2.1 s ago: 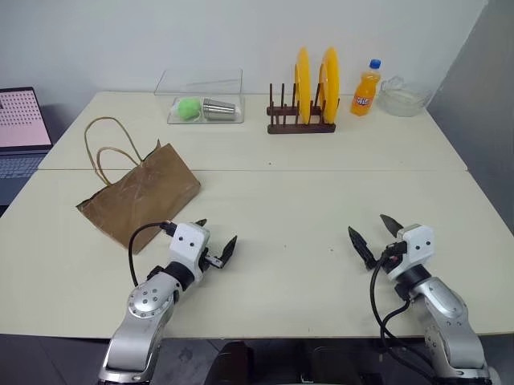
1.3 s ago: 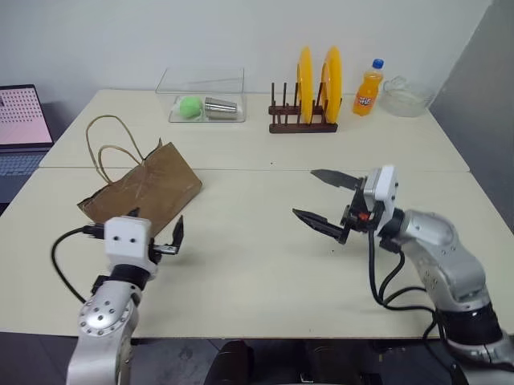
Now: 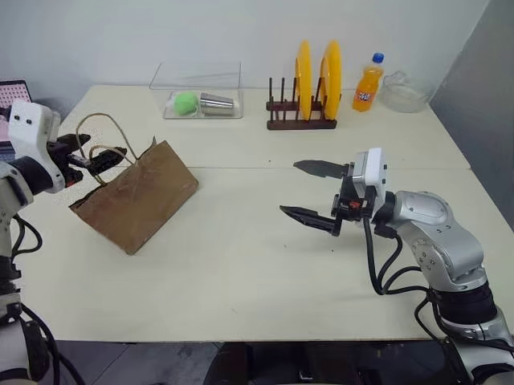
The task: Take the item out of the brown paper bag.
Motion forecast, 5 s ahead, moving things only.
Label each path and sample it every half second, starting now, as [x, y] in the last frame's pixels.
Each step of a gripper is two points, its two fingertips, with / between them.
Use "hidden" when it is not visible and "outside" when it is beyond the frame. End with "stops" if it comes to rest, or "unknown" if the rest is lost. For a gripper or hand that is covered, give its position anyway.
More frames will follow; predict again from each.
brown paper bag: [135, 192] [135, 191] [140, 183] [179, 156] [247, 154] [264, 149] [274, 146] [287, 134] [280, 151] [271, 157] [270, 156]
left gripper: [91, 136]/[127, 150] [99, 133]/[118, 142] [119, 122]/[120, 125] [186, 81]/[188, 85] [262, 77]/[262, 81] [293, 73]/[294, 76] [299, 70]/[300, 73] [305, 52]/[306, 56] [300, 78]/[301, 82] [283, 100]/[287, 107] [257, 102]/[269, 116]
right gripper: [279, 207]/[293, 164] [281, 209]/[296, 166] [287, 211]/[302, 169] [310, 218]/[326, 180] [333, 230]/[352, 194] [340, 234]/[361, 199] [341, 234]/[362, 200] [340, 234]/[361, 200] [339, 232]/[361, 199] [337, 223]/[361, 190] [332, 221]/[355, 188]

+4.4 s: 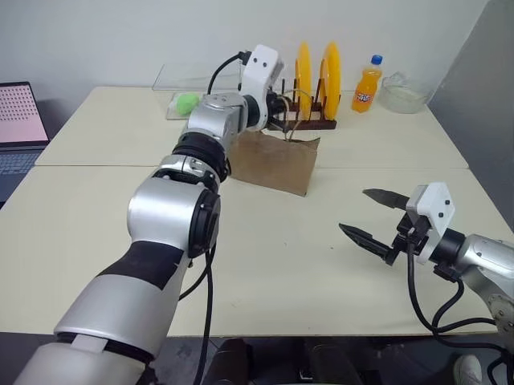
brown paper bag: [271, 157] [270, 156] [270, 156] [270, 156] [266, 156] [265, 156] [261, 158] [250, 175] [251, 196] [252, 205] [252, 205]
left gripper: [288, 100]/[289, 106] [266, 99]/[277, 111] [222, 114]/[235, 133] [194, 188]/[196, 192] [209, 193]/[210, 197] [216, 199]/[218, 203] [224, 212]/[225, 216] [225, 234]/[226, 237] [212, 239]/[213, 245] [213, 233]/[213, 251] [233, 227]/[226, 248]
right gripper: [338, 224]/[362, 191] [334, 221]/[357, 188] [325, 219]/[347, 185] [324, 145]/[325, 142] [307, 119]/[309, 115] [292, 133]/[294, 129] [285, 148]/[286, 144] [273, 178]/[274, 174] [278, 199]/[278, 194] [288, 242]/[291, 218] [290, 268]/[297, 230]

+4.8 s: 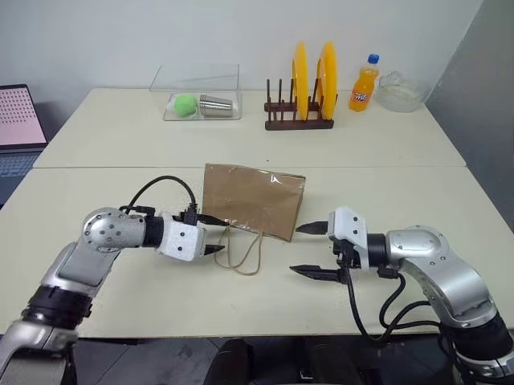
brown paper bag: [252, 205] [252, 205] [256, 205] [256, 205] [258, 201] [260, 197] [260, 193] [261, 188] [261, 183] stops
left gripper: [230, 225]/[226, 246] [239, 232]/[227, 252] [243, 239]/[235, 251] [247, 243]/[246, 246] [252, 231]/[251, 234] [257, 218]/[257, 221] [257, 190]/[257, 193] [256, 154]/[256, 158] [256, 119]/[256, 123] [258, 125]/[258, 129] [259, 131]/[259, 135]
right gripper: [289, 267]/[296, 229] [292, 269]/[298, 232] [293, 270]/[300, 233] [298, 272]/[304, 233] [277, 276]/[280, 238] [257, 281]/[256, 244] [261, 271]/[261, 249] [264, 267]/[264, 254] [266, 262]/[266, 260] [265, 238]/[265, 223] [262, 206]/[263, 183]

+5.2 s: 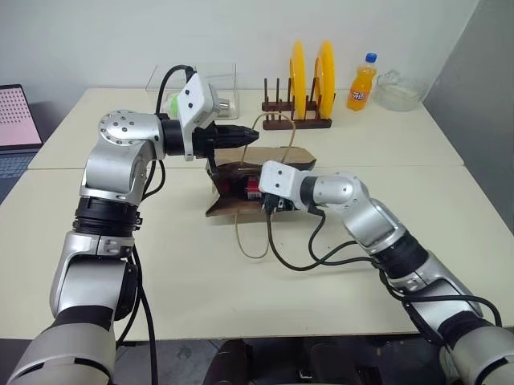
brown paper bag: [259, 181] [258, 184] [259, 183] [259, 185] [256, 184] [255, 179] [253, 176] [250, 176] [252, 173] [253, 164] [252, 157]
cola bottle with red cap: [258, 188] [255, 189] [255, 190] [255, 191] [255, 193] [251, 181] [333, 155] [366, 198] [360, 193] stops
left gripper: [259, 132]/[259, 136] [261, 133]/[261, 137] [261, 136]/[261, 140] [258, 138]/[258, 142] [254, 138]/[254, 142] [254, 141]/[254, 145] [255, 143]/[255, 147] [256, 142]/[256, 146] [255, 135]/[256, 140] [252, 115]/[256, 125] [240, 89]/[255, 118]
right gripper: [259, 201]/[259, 177] [255, 203]/[256, 178] [254, 203]/[255, 178] [254, 204]/[255, 179] [253, 207]/[253, 180] [250, 206]/[254, 161] [328, 177]/[341, 137] [364, 210]/[371, 187] [350, 202]/[360, 174] [330, 187]/[350, 155] [318, 180]/[342, 148]

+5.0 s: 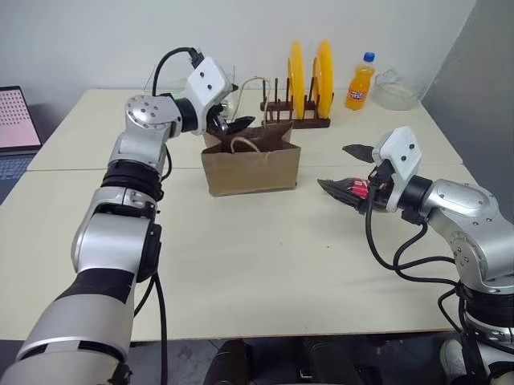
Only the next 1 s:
left gripper: [239, 87]/[255, 118] [191, 109]/[214, 136] [170, 209]/[203, 216]
right gripper: [317, 180]/[342, 148] [303, 178]/[328, 144] [324, 213]/[376, 211]

